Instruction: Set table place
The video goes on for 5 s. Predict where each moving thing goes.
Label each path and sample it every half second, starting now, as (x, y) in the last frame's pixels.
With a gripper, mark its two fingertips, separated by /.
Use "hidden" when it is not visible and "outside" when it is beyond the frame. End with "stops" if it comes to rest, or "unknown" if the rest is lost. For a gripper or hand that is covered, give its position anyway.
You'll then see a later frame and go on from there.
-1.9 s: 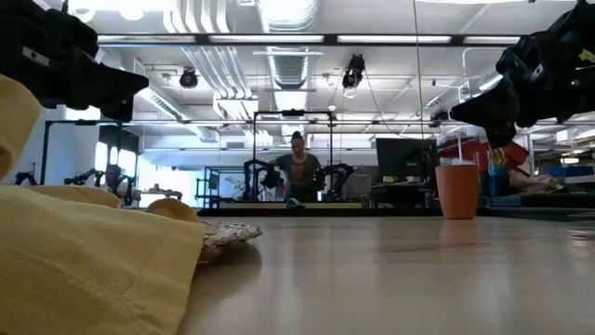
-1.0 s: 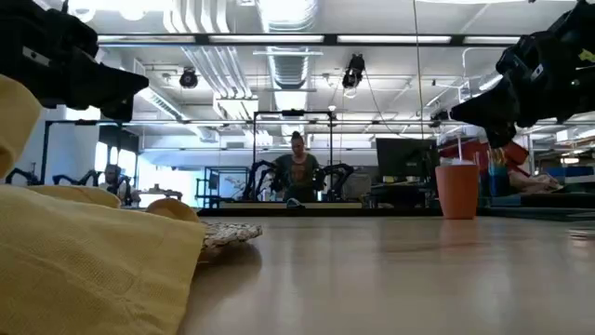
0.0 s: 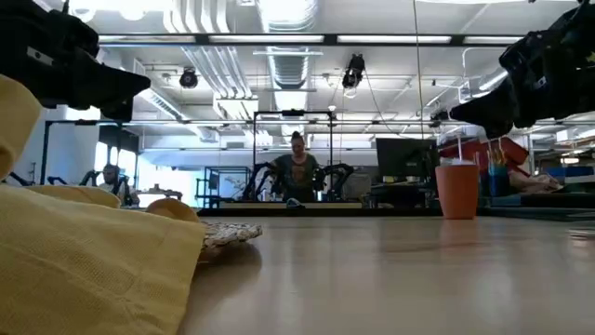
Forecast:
yellow cloth napkin: (84, 240) (84, 240) (84, 240) (84, 240) (84, 240) (87, 239) (176, 200) (307, 191) (330, 192) (325, 192) (319, 193)
round woven placemat: (107, 242) (107, 242) (107, 242) (107, 242) (107, 242) (108, 244) (159, 238) (299, 224) (329, 222) (326, 223) (323, 224)
left gripper: (150, 81)/(148, 86) (155, 69)/(153, 73) (161, 57)/(159, 61) (179, 97)/(178, 101) (196, 151)/(201, 148) (148, 202)/(154, 201) (234, 212)/(239, 211) (318, 208)/(323, 206) (329, 199)/(335, 197) (325, 190)/(331, 187) (321, 181)/(327, 178)
right gripper: (450, 112)/(452, 116) (447, 106)/(449, 111) (445, 100)/(447, 106) (437, 114)/(439, 118) (428, 103)/(430, 109) (435, 105)/(438, 110) (433, 102)/(436, 107) (435, 125)/(439, 130) (431, 142)/(436, 147) (425, 156)/(430, 160) (420, 170)/(425, 174)

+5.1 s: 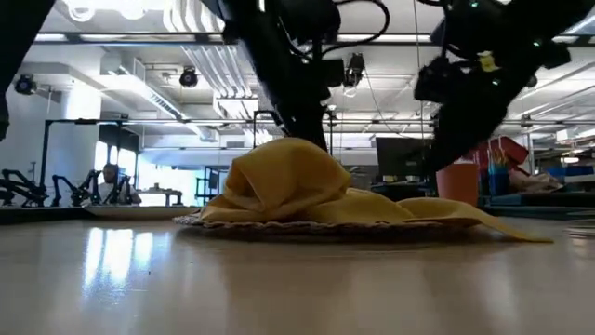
yellow cloth napkin: (318, 193) (318, 193) (315, 192) (273, 167) (91, 154) (20, 190) (22, 218) stops
left gripper: (320, 179)/(326, 176) (319, 181)/(327, 178) (314, 197)/(319, 195) (234, 90)/(240, 88) outside outside outside outside outside (165, 184)/(152, 178) (163, 194)/(151, 187)
right gripper: (418, 173)/(424, 177) (390, 142)/(394, 146) (391, 146)/(396, 151) (404, 154)/(409, 157) (404, 154)/(409, 158) (406, 154)/(410, 158) (408, 154)/(413, 157) (386, 158)/(391, 162) (348, 164)/(354, 169) (311, 171)/(316, 176) (255, 163)/(264, 167)

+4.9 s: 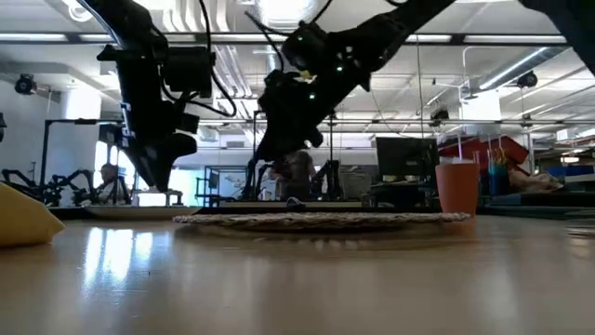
round woven placemat: (322, 221) (322, 221) (322, 221) (322, 221) (322, 221) (323, 221) (346, 223) (382, 227) (388, 229) stops
white plate: (142, 212) (142, 212) (146, 211) (174, 195) (212, 173) (282, 176) (324, 182) (343, 166) (352, 162) (352, 191) (353, 211)
left gripper: (164, 192)/(152, 185) (159, 205)/(149, 194) (157, 219)/(152, 207) (184, 187)/(180, 178) (218, 150)/(215, 144) (287, 157)/(284, 151) (329, 166)/(327, 159) (345, 135)/(343, 129) (350, 129)/(348, 122) (353, 126)/(357, 119) (309, 169)/(315, 163)
right gripper: (255, 157)/(260, 161) (257, 184)/(277, 190) (264, 175)/(274, 180) (286, 176)/(292, 179) (344, 174)/(348, 177) (418, 158)/(423, 161) (430, 159)/(435, 162) (428, 162)/(433, 165) (429, 160)/(435, 164) (430, 160)/(436, 164) (445, 178)/(451, 181)

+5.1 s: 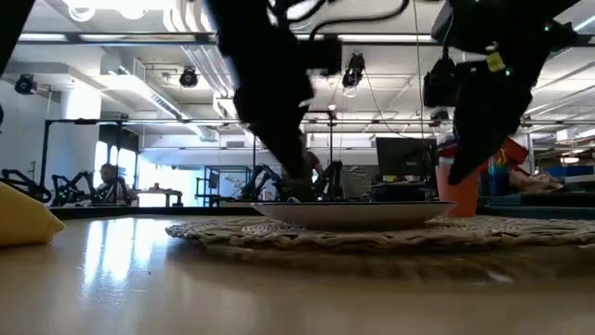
round woven placemat: (389, 233) (373, 233) (358, 233) (349, 234) (349, 234) (347, 235) (344, 235) (338, 235) (331, 235) (328, 234) (342, 234)
white plate: (353, 214) (339, 214) (324, 215) (315, 215) (315, 215) (314, 215) (312, 216) (307, 216) (302, 215) (300, 215) (311, 215)
left gripper: (298, 180)/(304, 174) (299, 165)/(305, 160) (299, 150)/(305, 145) (295, 165)/(301, 160) (232, 171)/(238, 168) (221, 186)/(227, 183) (220, 195)/(225, 193) (215, 200)/(221, 197) (210, 202)/(215, 200) (208, 205)/(213, 203) (218, 205)/(224, 202)
right gripper: (448, 182)/(455, 185) (421, 189)/(427, 192) (393, 196)/(400, 198) (425, 201)/(430, 203) (458, 220)/(465, 221) (435, 222)/(443, 223) (429, 222)/(437, 223) (423, 220)/(431, 221) (417, 218)/(425, 219) (413, 216)/(420, 218) (411, 214)/(418, 216)

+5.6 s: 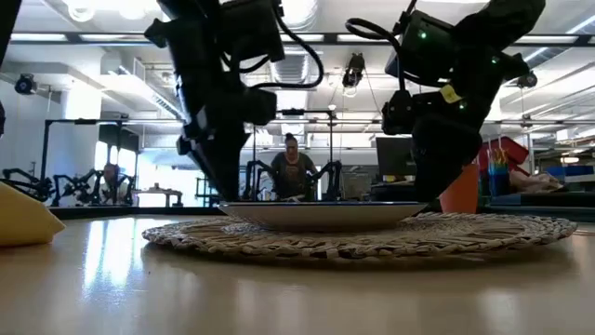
round woven placemat: (359, 234) (368, 235) (377, 238) (370, 237) (364, 235) (333, 226) (340, 221) stops
white plate: (323, 215) (328, 215) (367, 217) (367, 216) (366, 216) (339, 212) (349, 211) stops
left gripper: (231, 205)/(236, 202) (192, 208)/(197, 207) (242, 225)/(250, 222) (238, 216)/(245, 213) (233, 207)/(240, 204) (240, 215)/(246, 214) (245, 206)/(252, 204) (143, 162)/(151, 160) (15, 112)/(23, 110) (10, 134)/(16, 132) (5, 156)/(8, 154)
right gripper: (410, 213)/(416, 215) (452, 221)/(459, 222) (437, 221)/(444, 221) (413, 218)/(420, 219) (389, 216)/(396, 217) (357, 214)/(364, 214) (361, 200)/(367, 201) (335, 168)/(339, 162) (298, 130)/(302, 117) (300, 141)/(304, 129) (301, 151)/(305, 141)

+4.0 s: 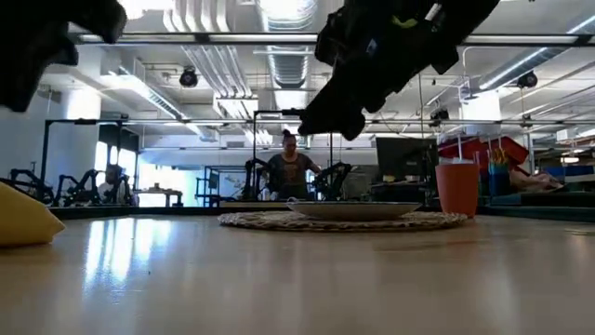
yellow cloth napkin: (22, 219) (24, 218) (26, 217) (28, 217) (67, 116) (78, 138) (87, 136) (99, 130) (118, 139) (160, 174) (198, 174)
left gripper: (15, 112)/(23, 110) (10, 134)/(16, 132) (5, 156)/(8, 154) (0, 179)/(0, 177) (67, 5)/(73, 4) (99, 32)/(102, 26) (111, 29)/(115, 24) (146, 21)/(151, 17) (159, 11)/(157, 4) (162, 43)/(129, 22) (214, 77)/(167, 51)
right gripper: (298, 130)/(302, 117) (300, 141)/(304, 129) (301, 151)/(305, 141) (302, 161)/(307, 154) (286, 136)/(291, 126) (235, 60)/(244, 33) (171, 71)/(192, 74) (181, 100)/(189, 100) (244, 118)/(247, 115) (313, 111)/(315, 107) (367, 97)/(370, 93)

